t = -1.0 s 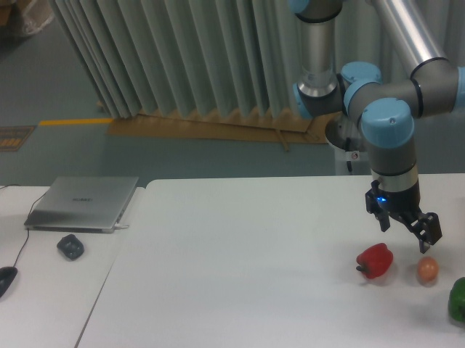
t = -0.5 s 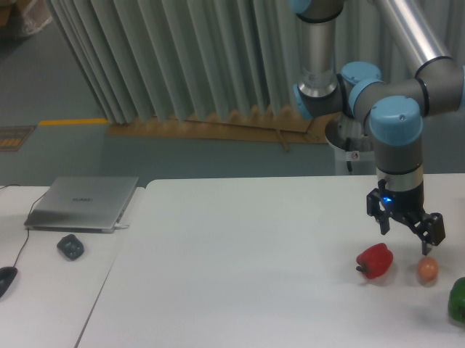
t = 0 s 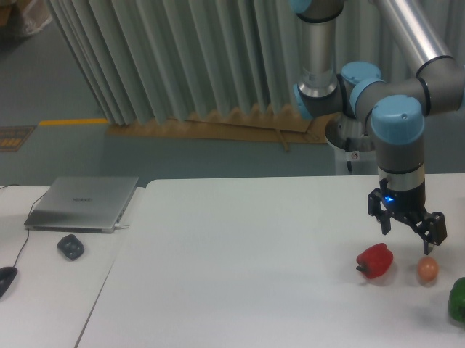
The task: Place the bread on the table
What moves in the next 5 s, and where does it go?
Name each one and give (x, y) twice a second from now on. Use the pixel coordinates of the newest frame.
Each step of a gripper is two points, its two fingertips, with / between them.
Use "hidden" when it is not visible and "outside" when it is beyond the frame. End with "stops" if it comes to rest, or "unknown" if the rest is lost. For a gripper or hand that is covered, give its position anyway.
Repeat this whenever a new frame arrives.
gripper: (440, 251)/(401, 234) (441, 250)/(402, 233) (443, 247)/(403, 231) outside outside outside outside outside outside outside (431, 261)/(423, 257)

